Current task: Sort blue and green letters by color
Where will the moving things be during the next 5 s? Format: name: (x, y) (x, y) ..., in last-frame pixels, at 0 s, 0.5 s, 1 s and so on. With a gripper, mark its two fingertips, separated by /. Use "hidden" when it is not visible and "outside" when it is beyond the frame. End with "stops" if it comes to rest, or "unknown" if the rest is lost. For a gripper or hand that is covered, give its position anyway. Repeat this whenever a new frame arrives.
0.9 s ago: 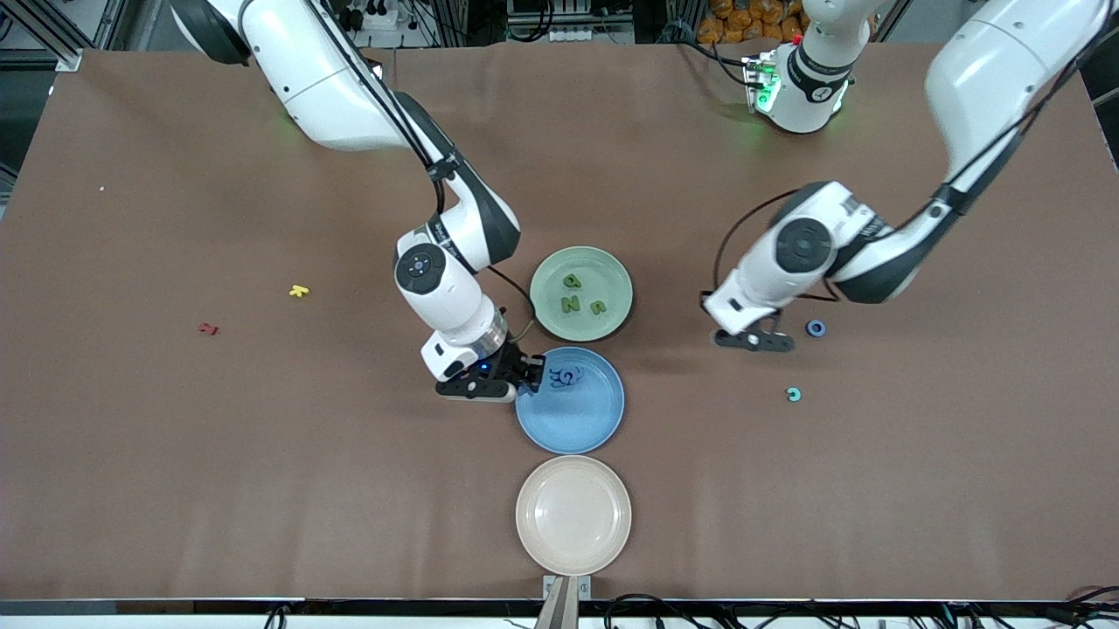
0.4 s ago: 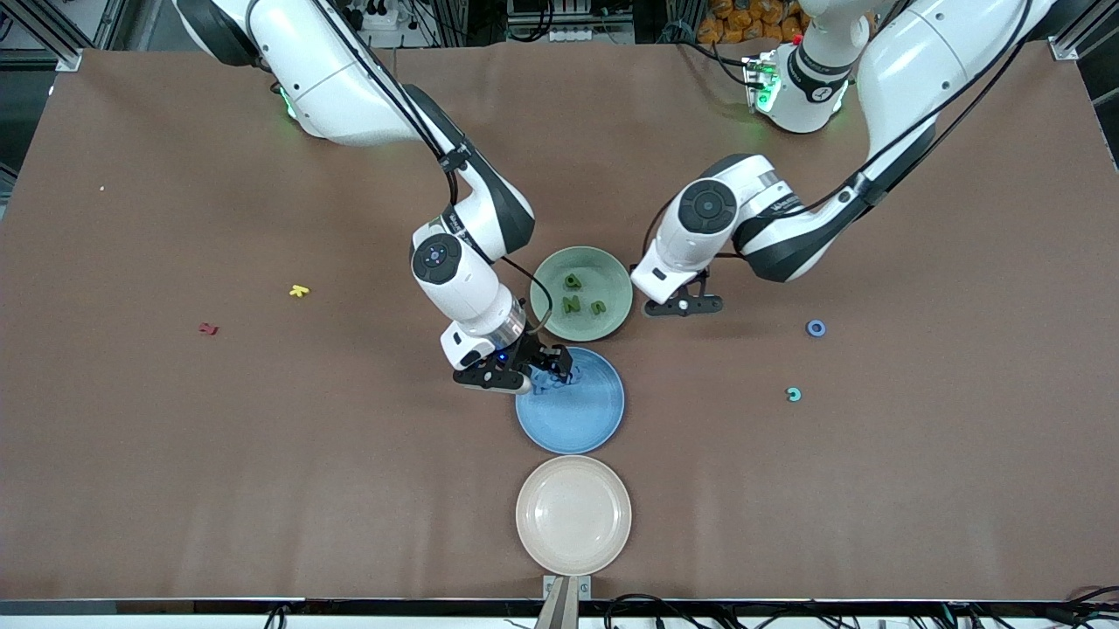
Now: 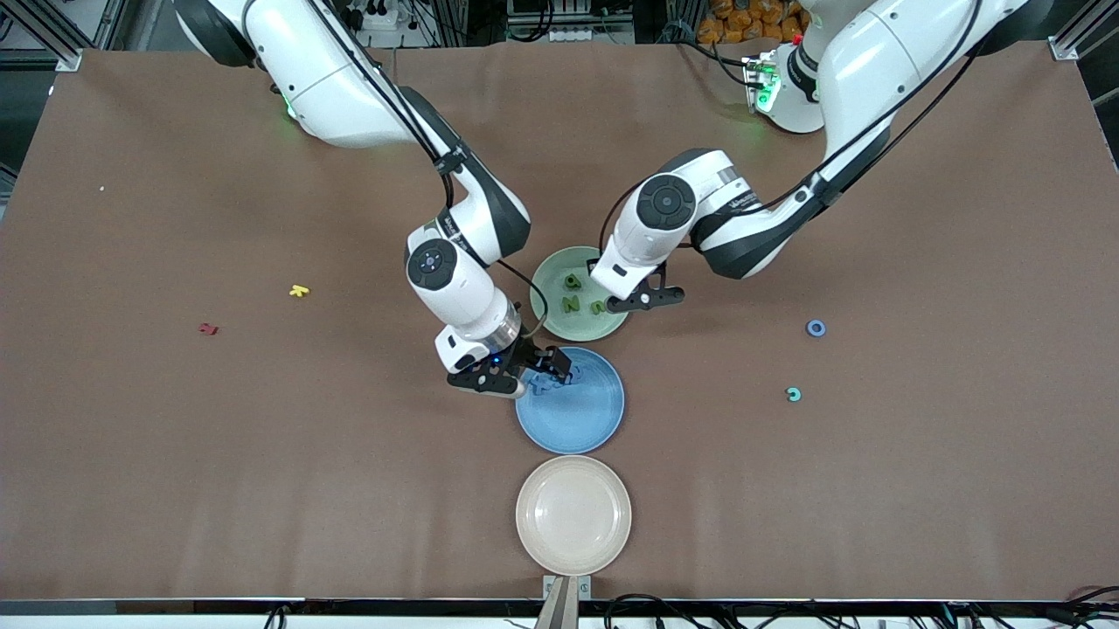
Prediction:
robot's left gripper: (611, 278)/(625, 276) (585, 282)/(598, 279) (562, 297)/(594, 289) (548, 318)/(595, 306) (580, 347)/(634, 340) (674, 344)/(737, 341) (829, 312)/(897, 322) (928, 281)/(1002, 293) (949, 261)/(1028, 271) (941, 252)/(1020, 256) (939, 251)/(1016, 248)
robot's right gripper: (518, 374)/(562, 379) (436, 397)/(480, 403) (330, 408)/(375, 411) (236, 417)/(282, 419) (169, 398)/(220, 396) (104, 325)/(164, 321) (45, 269)/(114, 268) (21, 235)/(94, 239) (31, 242)/(105, 244) stops

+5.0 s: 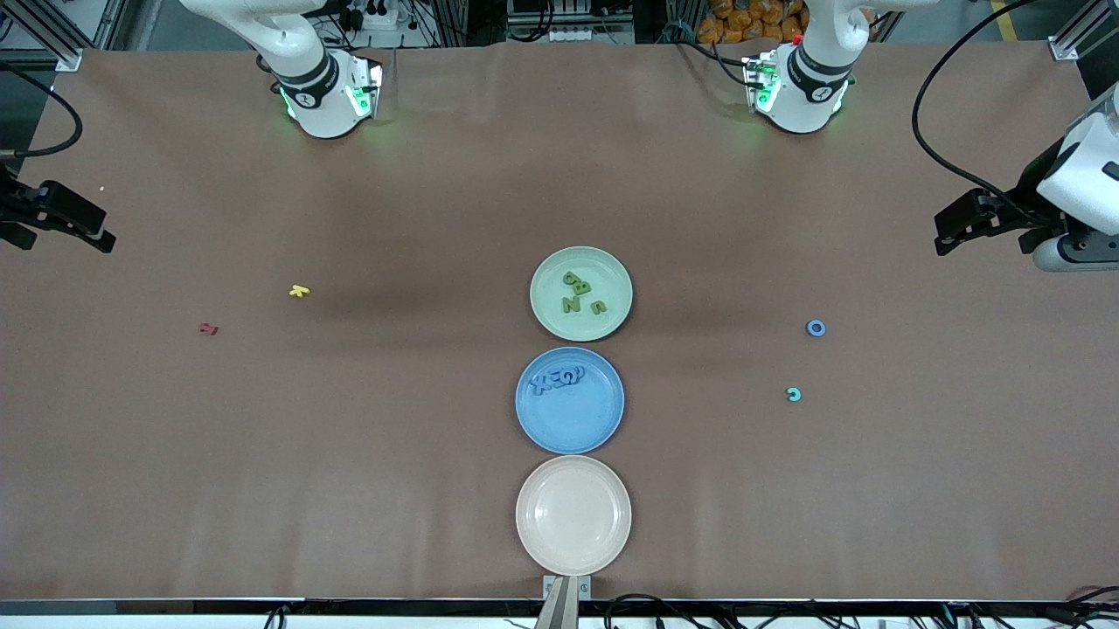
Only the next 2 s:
robot's left gripper: (939, 251)/(1016, 248) (936, 247)/(1010, 241) (947, 216)/(1022, 208) stops

